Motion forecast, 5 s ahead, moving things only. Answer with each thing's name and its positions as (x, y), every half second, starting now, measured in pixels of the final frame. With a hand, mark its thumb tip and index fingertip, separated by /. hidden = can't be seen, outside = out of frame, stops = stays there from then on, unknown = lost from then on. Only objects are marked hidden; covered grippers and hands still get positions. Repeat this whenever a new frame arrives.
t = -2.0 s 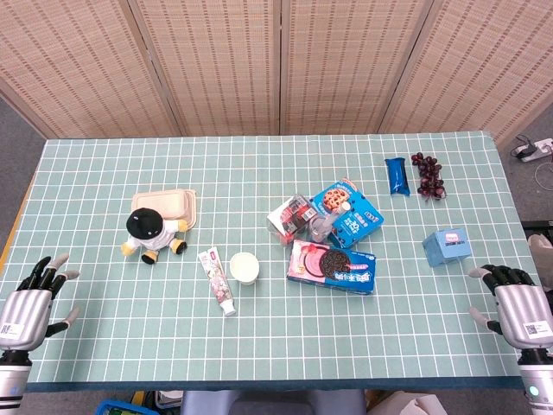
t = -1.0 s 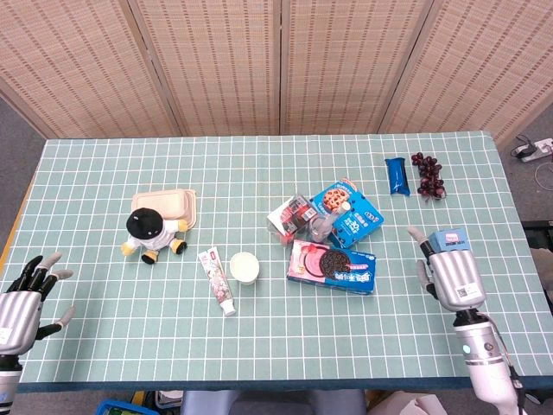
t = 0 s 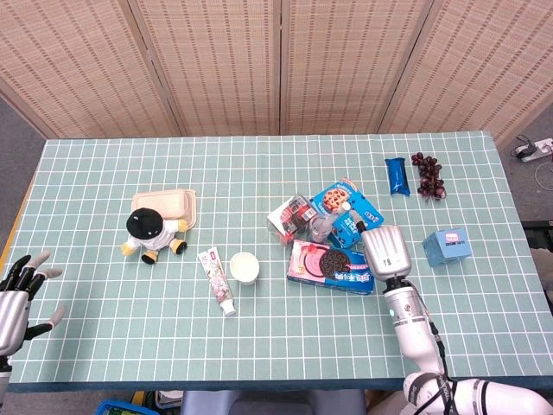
clear test tube with white cap: (331, 220) (328, 217) (327, 213) (329, 213) (329, 214) (323, 212) stops
right hand: (365, 251)/(352, 212) (350, 251)/(335, 213) (344, 253)/(328, 217) (350, 251)/(336, 213) (348, 249)/(335, 211) (341, 247)/(329, 209) (339, 247)/(327, 209) (343, 245)/(337, 204) (346, 228)/(353, 191) (328, 224)/(333, 193) (315, 224)/(322, 195)

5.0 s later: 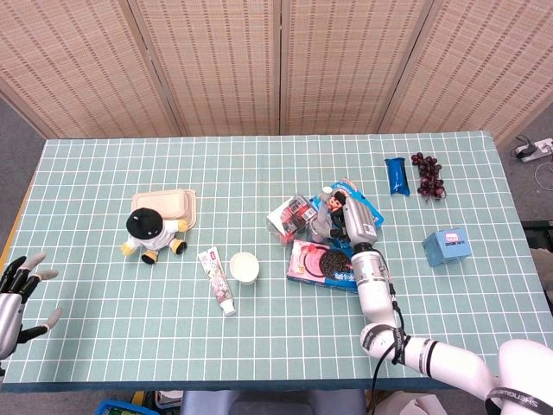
clear test tube with white cap: (322, 212) (321, 214) (322, 217) (314, 226) (306, 236) (316, 249) (302, 256) (323, 255) (309, 258) (320, 257) (308, 259)
right hand: (315, 224)/(322, 195) (314, 220)/(305, 216) (313, 222)/(304, 217) (311, 231)/(304, 217) (304, 240)/(297, 230) (307, 252)/(301, 242) (301, 259)/(293, 252) (310, 257)/(303, 250) (307, 260)/(300, 254) (315, 259)/(308, 253) (307, 262)/(300, 257)

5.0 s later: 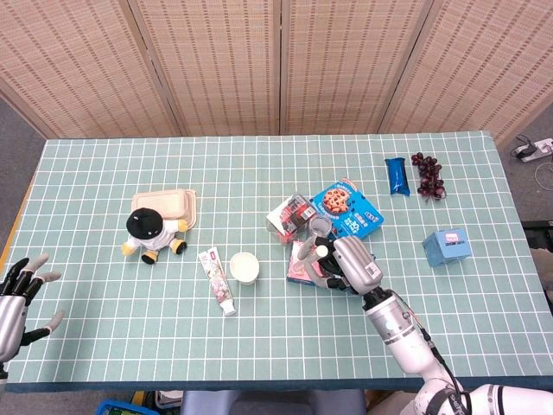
clear test tube with white cap: (308, 259) (321, 259) (315, 258) (325, 258) (317, 251) (326, 230) (331, 217) (326, 218) (324, 221) (324, 223) (324, 226)
right hand: (307, 262)/(300, 257) (314, 261)/(308, 255) (313, 260)/(307, 255) (319, 259)/(312, 252) (314, 255)/(309, 248) (323, 233)/(318, 225) (331, 220)/(326, 210) (325, 220)/(319, 213) (321, 224)/(315, 217) stops

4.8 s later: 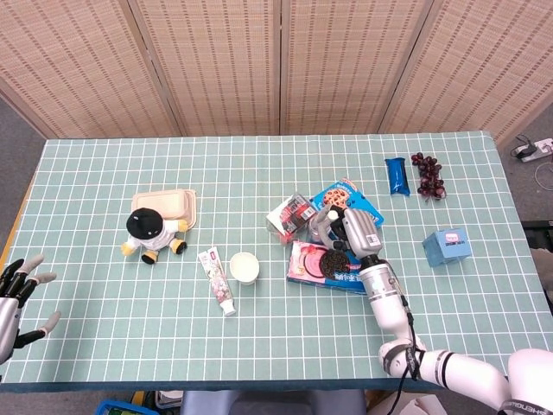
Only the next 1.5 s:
left hand: (59, 313)/(55, 276) (59, 313)/(56, 276) (65, 314)/(64, 278) (71, 315)/(71, 279)
right hand: (320, 226)/(316, 220) (322, 230)/(316, 212) (353, 252)/(345, 213) (377, 269)/(368, 214)

